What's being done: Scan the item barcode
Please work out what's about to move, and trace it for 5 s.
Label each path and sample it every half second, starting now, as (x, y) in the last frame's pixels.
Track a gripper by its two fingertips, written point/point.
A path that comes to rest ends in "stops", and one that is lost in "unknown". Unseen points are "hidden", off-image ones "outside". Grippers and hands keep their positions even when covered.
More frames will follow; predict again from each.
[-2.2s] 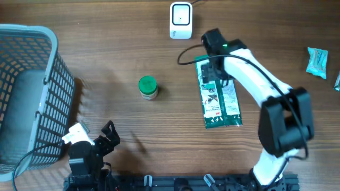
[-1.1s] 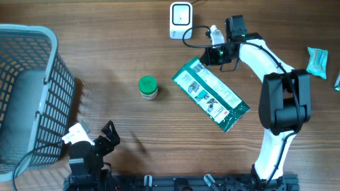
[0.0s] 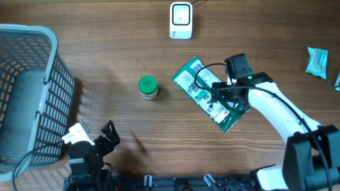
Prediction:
green and white flat packet: (211, 94) (208, 87) (217, 72) (225, 57) (242, 38) (229, 26) (206, 24) (191, 26) (196, 24) (237, 33) (284, 45)
robot's right gripper: (214, 94)/(239, 95) (218, 94)/(219, 93) (221, 71)/(222, 71) (230, 74)/(231, 74) (253, 45)/(254, 45) (223, 20)/(223, 19) (208, 30)/(208, 29) (189, 42)/(189, 41) (199, 36)/(199, 36) (284, 37)/(285, 36) (317, 53)/(319, 53)

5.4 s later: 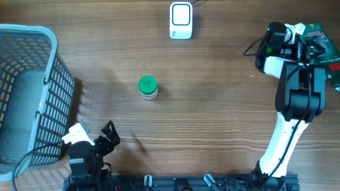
small jar with green lid: (148, 88) (148, 88) (148, 88) (148, 88) (148, 88) (148, 88) (148, 88) (154, 90) (203, 96) (206, 98) (208, 99)
robot's right gripper: (309, 53)/(326, 50) (240, 14)/(257, 14) outside (189, 58)/(203, 29) (170, 57)/(191, 70) (155, 64)/(160, 91) (145, 73)/(150, 98) (151, 82)/(156, 98) (204, 87)/(222, 97) (203, 72)/(226, 87) (200, 85)/(220, 100)

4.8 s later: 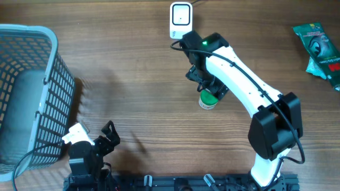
small jar with green lid: (208, 99) (207, 100) (205, 99) (206, 92) (207, 88) (206, 88) (209, 85) (213, 84) (213, 86) stops
robot's right gripper: (199, 81)/(221, 95) (198, 92)/(215, 107) (198, 95)/(215, 107) (200, 93)/(216, 93) (198, 75)/(220, 91) (209, 78)/(213, 99) (206, 77)/(222, 82) (206, 67)/(231, 74) (203, 80)/(224, 84) (206, 86)/(222, 88) (202, 88)/(218, 90)

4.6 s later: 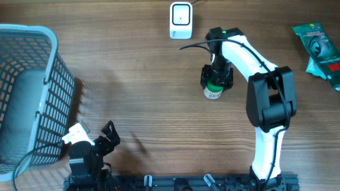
small jar with green lid: (214, 89) (212, 88) hidden hidden (286, 59) (326, 89) (324, 84) stops
robot's right gripper: (205, 88)/(221, 91) (200, 81)/(216, 83) (172, 9)/(188, 6) (177, 5)/(193, 3) (280, 63)/(295, 73) (326, 50)/outside (312, 54)/outside (289, 85)/(324, 80) (254, 93)/(281, 93) (241, 99)/(269, 96) (241, 99)/(269, 96)

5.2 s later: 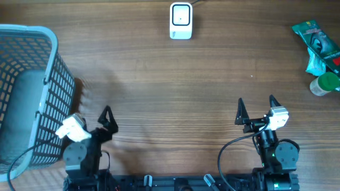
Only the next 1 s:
robot's left gripper: (85, 116)/(107, 106) (89, 102)/(116, 100) (94, 100)/(122, 102)

